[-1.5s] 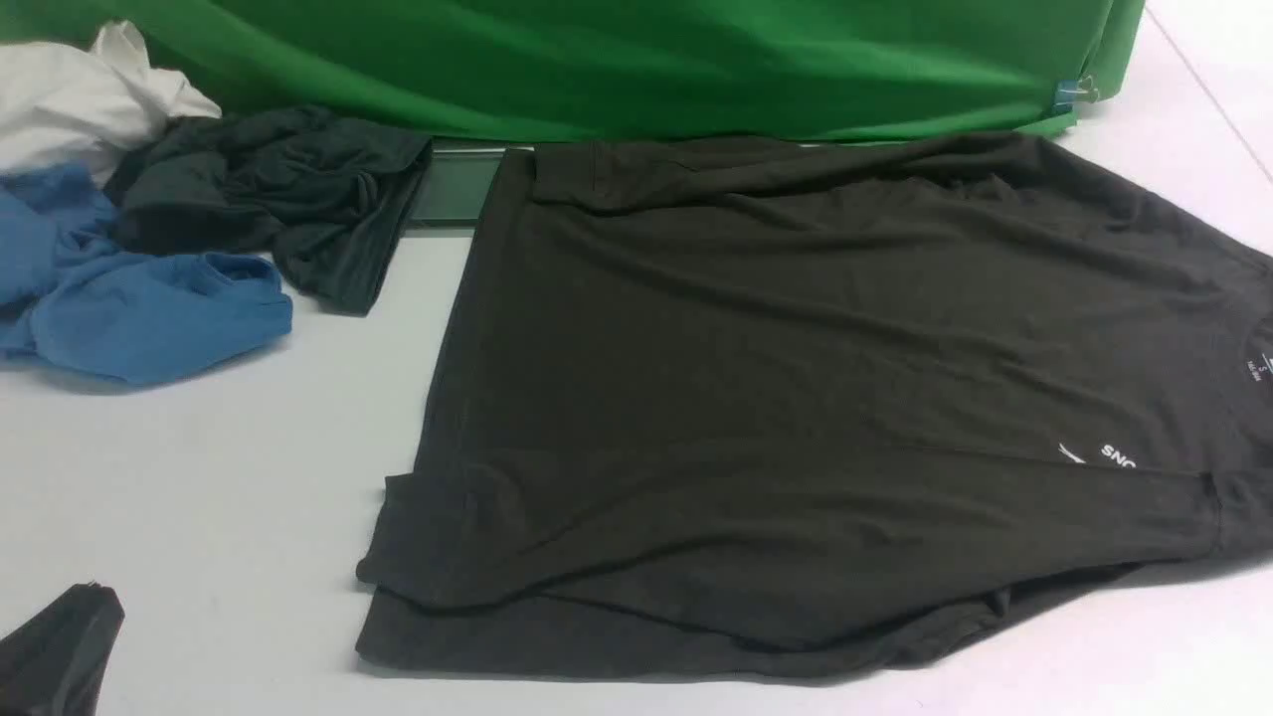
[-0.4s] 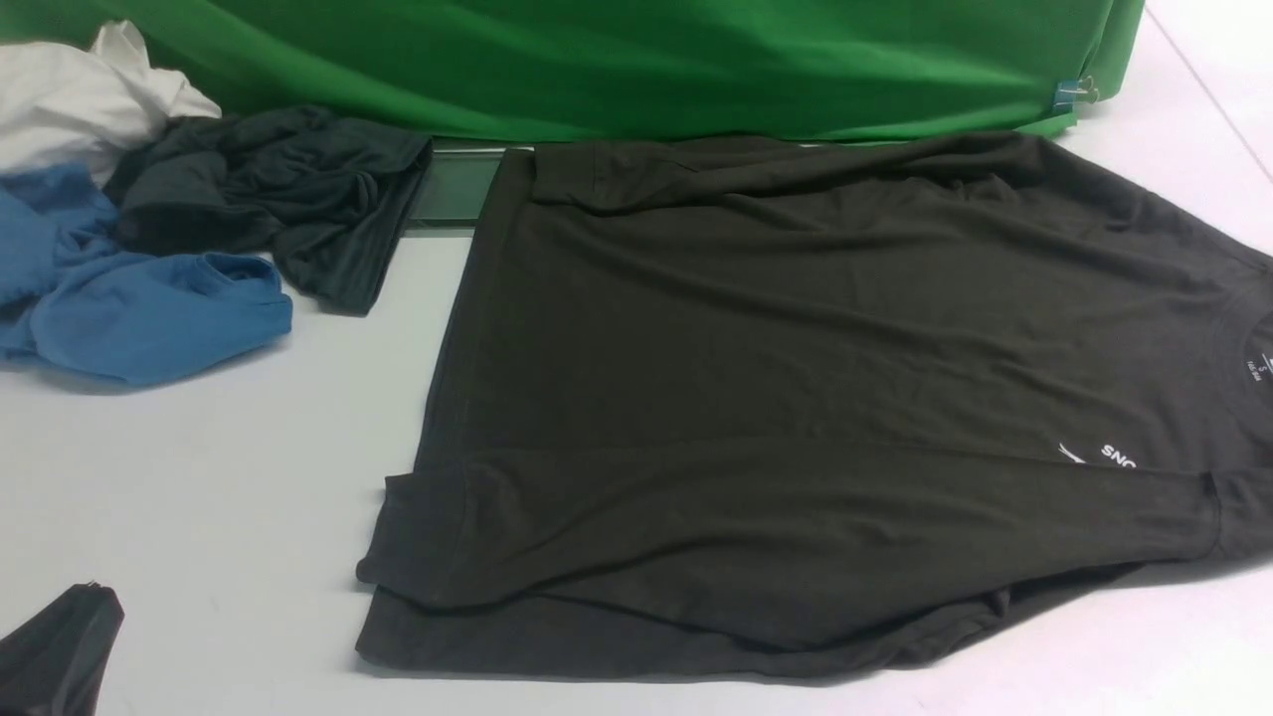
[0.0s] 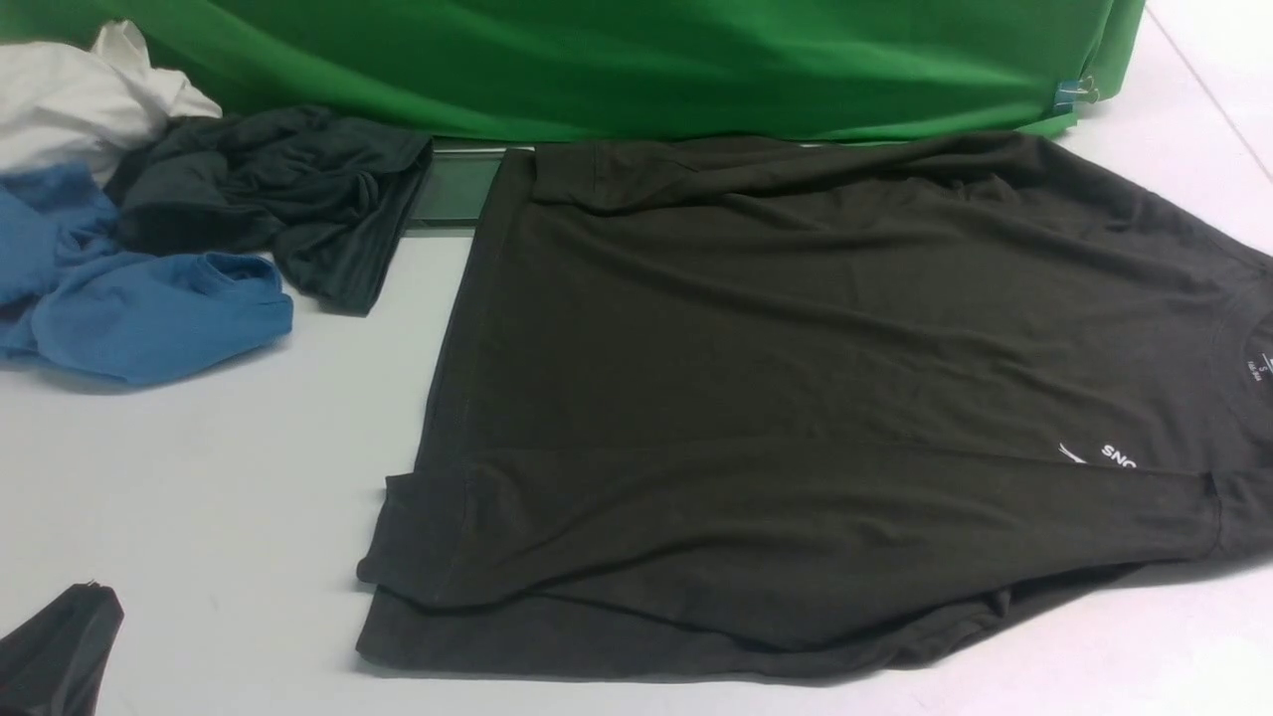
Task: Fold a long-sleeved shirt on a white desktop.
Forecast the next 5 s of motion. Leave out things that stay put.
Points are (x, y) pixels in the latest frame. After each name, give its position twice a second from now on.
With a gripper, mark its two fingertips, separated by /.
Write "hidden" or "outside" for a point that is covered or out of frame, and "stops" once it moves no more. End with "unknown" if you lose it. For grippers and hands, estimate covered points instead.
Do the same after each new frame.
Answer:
robot's left gripper: (93, 609)/(98, 610) (39, 559)/(44, 560) outside outside (186, 186)/(190, 186) (324, 421)/(364, 425) (329, 550)/(422, 554) (382, 580)/(390, 580) (400, 472)/(406, 472) (441, 199)/(447, 200) (485, 125)/(491, 126)
robot's right gripper: outside outside outside outside outside (1263, 276)/outside (1200, 245)/(1246, 243) (1197, 236)/(1243, 234) (1202, 221)/(1248, 219) stops

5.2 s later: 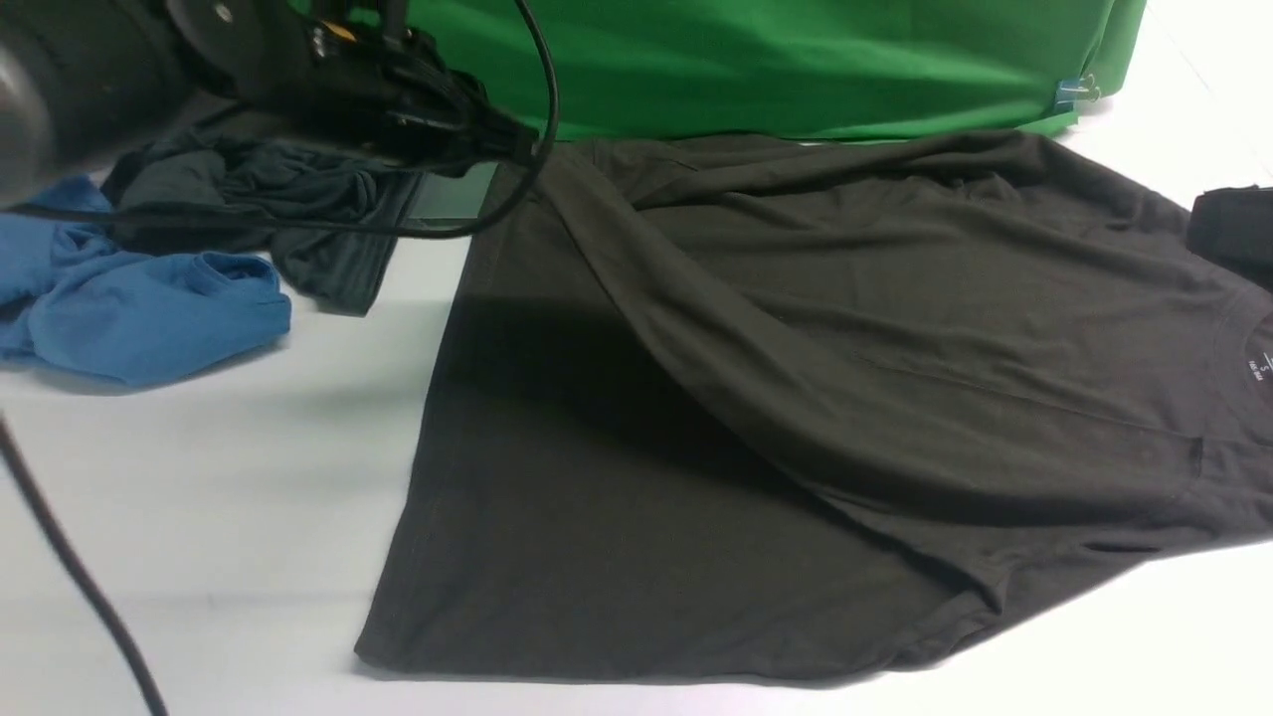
dark long-sleeved shirt: (820, 400) (820, 401) (820, 402) (820, 402) (820, 402) (817, 407) (813, 422) (812, 434) stops
robot's left gripper: (494, 139)/(499, 141) (459, 140)/(540, 155) (440, 303)/(504, 320) (454, 550)/(457, 551) (448, 551)/(451, 552) (401, 574)/(403, 575) (384, 632)/(387, 632) (391, 489)/(405, 488) (441, 157)/(532, 136) (515, 142)/(591, 115) (524, 192)/(581, 162)
robot's right gripper: (1202, 221)/(1248, 219) (1194, 244)/(1239, 241) (1138, 260)/(1179, 252) (1250, 360)/(1254, 360) outside outside outside outside (999, 416)/(1035, 404) (1096, 225)/(1142, 199) (1113, 230)/(1159, 203)

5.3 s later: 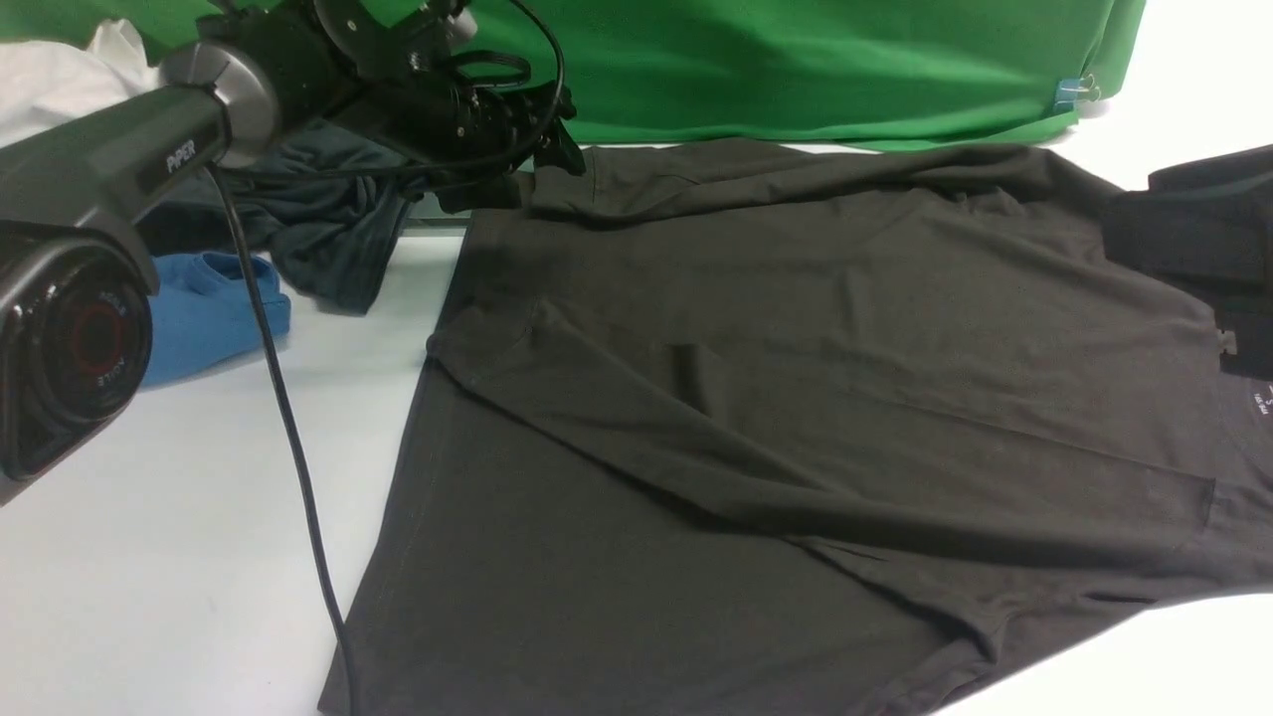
robot's left gripper: (522, 192)/(579, 163) (516, 173)/(573, 144) (518, 208)/(573, 176) (517, 200)/(571, 168) (520, 202)/(572, 169) (534, 210)/(582, 174) (546, 201)/(571, 184) (557, 178)/(561, 175) (529, 141)/(534, 139) (486, 228)/(491, 226) (479, 257)/(485, 255)
robot's right gripper: (1113, 230)/(1159, 203) (1113, 226)/(1159, 200) (1114, 202)/(1160, 177) (1114, 202)/(1160, 177) (1114, 201)/(1160, 176) (1114, 197)/(1161, 171) (1115, 184)/(1162, 159) (1115, 182)/(1163, 157) (1115, 181)/(1163, 158) (1115, 185)/(1162, 162) (1116, 170)/(1164, 148)

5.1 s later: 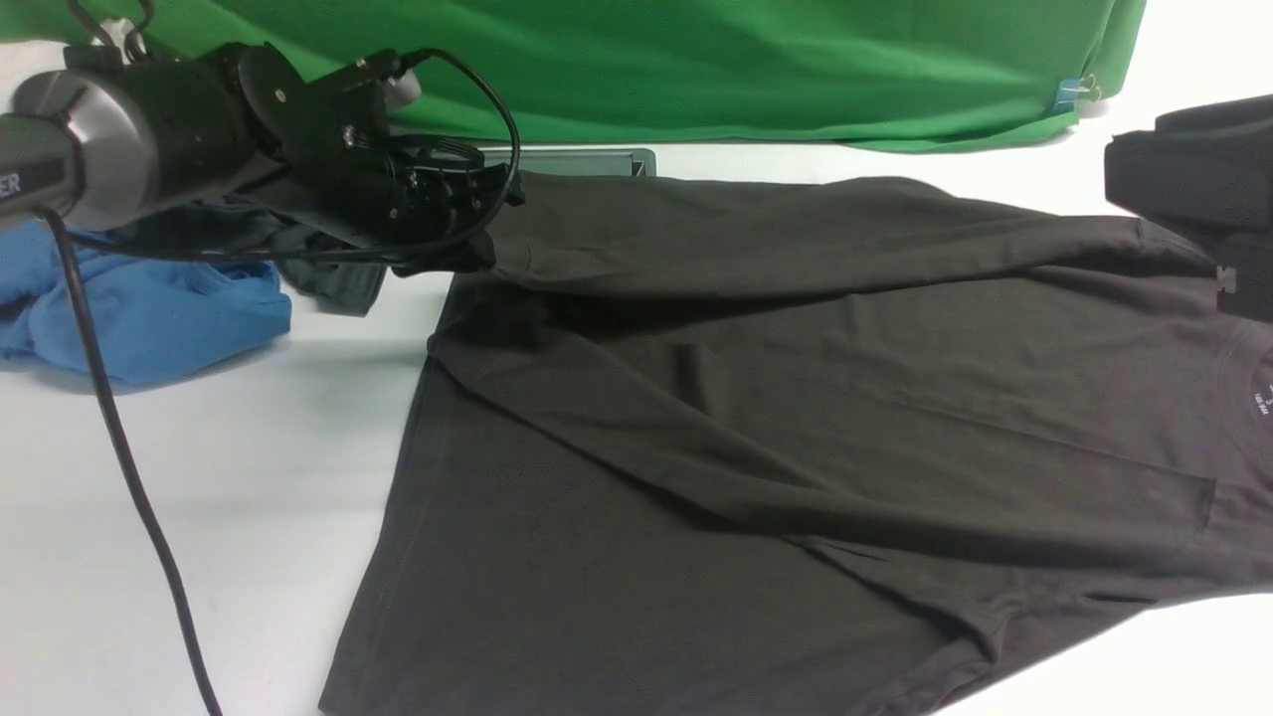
robot's left gripper: (479, 257)/(486, 255) (471, 271)/(498, 263) (463, 298)/(514, 282) (453, 308)/(526, 286) (453, 326)/(531, 305) (455, 333)/(530, 313) (465, 330)/(520, 316) (491, 323)/(493, 323) (491, 323)/(494, 323) (471, 330)/(514, 320) (417, 421)/(508, 413)
robot's right gripper: (1116, 170)/(1164, 148) (1121, 136)/(1169, 116) (1121, 136)/(1169, 115) (1119, 150)/(1167, 129) (1118, 154)/(1166, 133) (1116, 166)/(1164, 145) (1117, 191)/(1158, 173) (1134, 193)/(1141, 190) (1134, 194)/(1140, 190) (1120, 223)/(1157, 205) (1073, 480)/(1155, 424)

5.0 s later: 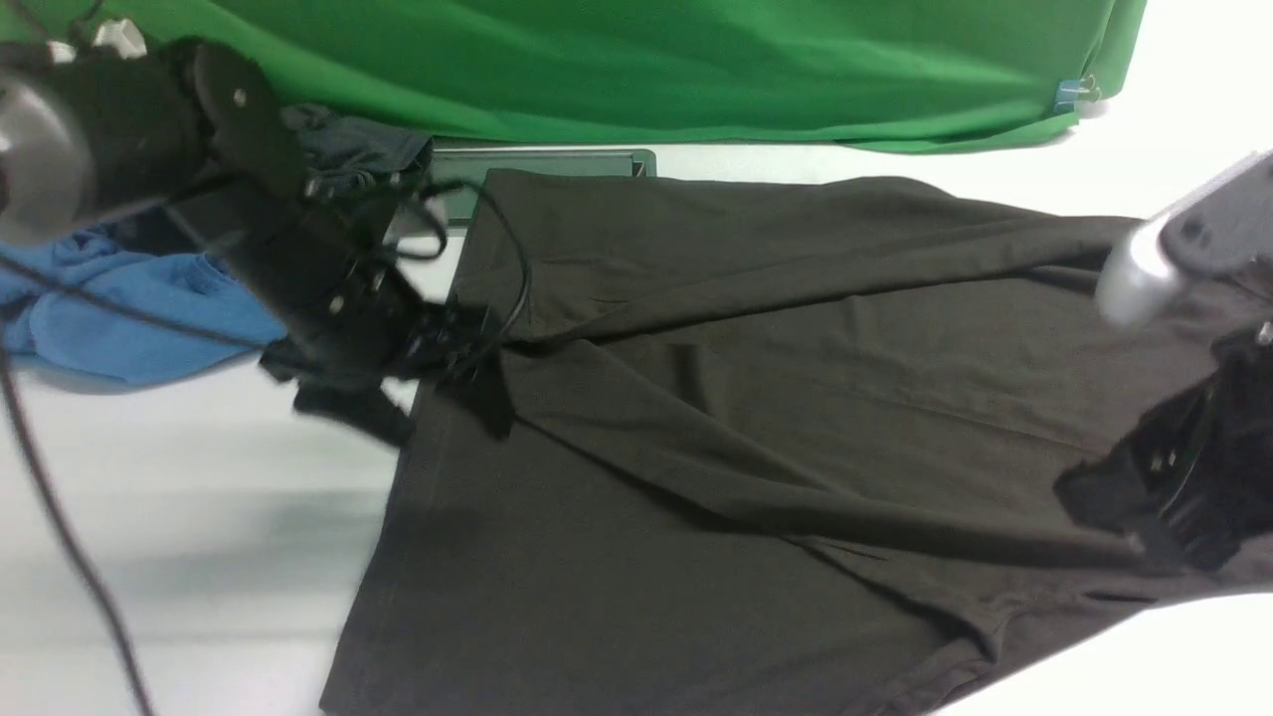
dark long-sleeved shirt: (808, 452) (808, 452) (808, 452) (808, 452) (806, 453) (795, 462) (776, 471) stops
robot's left gripper: (411, 436)/(502, 428) (306, 664)/(401, 635) (308, 668)/(402, 637) (327, 700)/(419, 670) (372, 714)/(404, 702) (363, 700)/(368, 699) (241, 614)/(246, 612) (266, 601)/(271, 600) (281, 599)/(286, 597) stops
robot's right gripper: (1072, 494)/(1152, 439) (1042, 518)/(1115, 471) (1039, 512)/(1112, 465) (1037, 509)/(1110, 462) (1037, 507)/(1110, 460) (1117, 625)/(1184, 565) outside outside outside (1220, 649)/(1228, 578) (1172, 663)/(1168, 607)

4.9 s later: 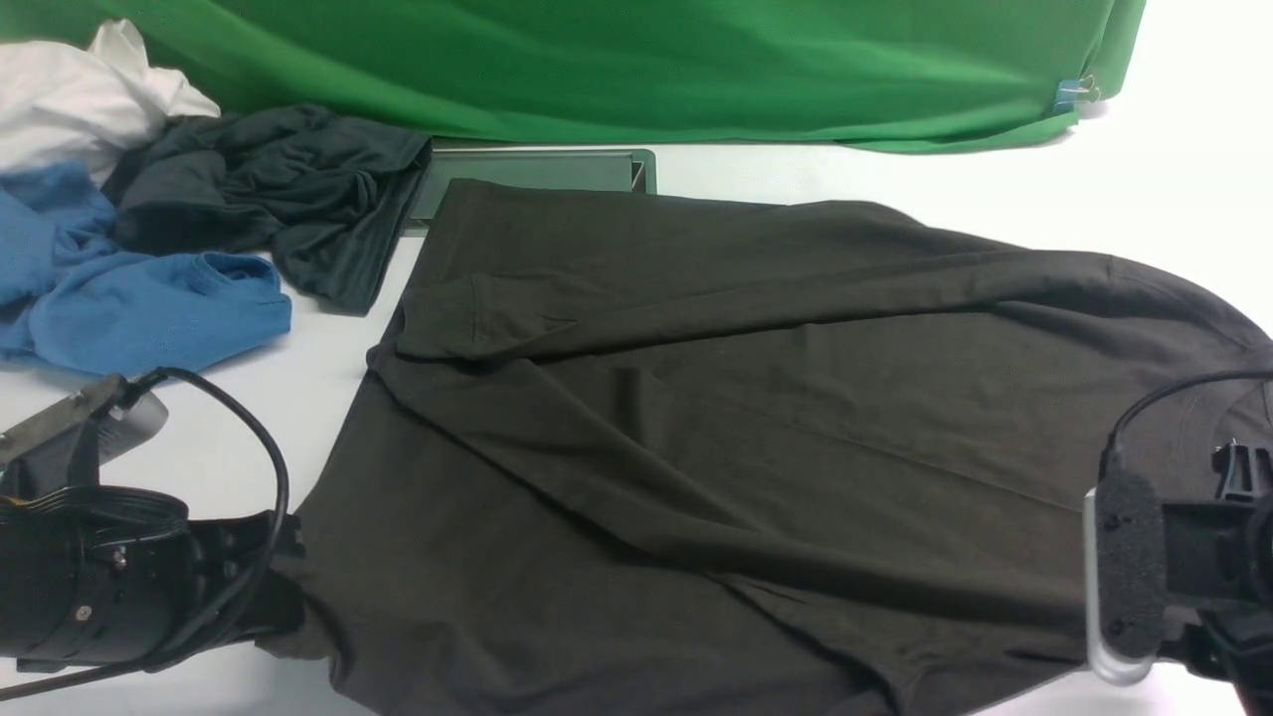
dark long-sleeved shirt: (778, 473) (778, 473) (793, 467) (815, 456) (820, 423) stops
robot's left gripper: (285, 606)/(289, 604) (283, 603)/(287, 601) (281, 550)/(285, 549) (266, 387)/(270, 386) (310, 234)/(314, 232) (341, 228)/(345, 226) (340, 223)/(343, 221) (340, 223)/(343, 222) (340, 223)/(343, 221) stops
robot's right gripper: (1180, 655)/(1178, 598) (1125, 663)/(1121, 616) (1215, 626)/(1215, 612) (1209, 658)/(1209, 644) (1126, 666)/(1125, 654) (1130, 642)/(1141, 559) outside outside (1271, 688)/outside (1254, 621)/(1255, 616) (1262, 646)/outside

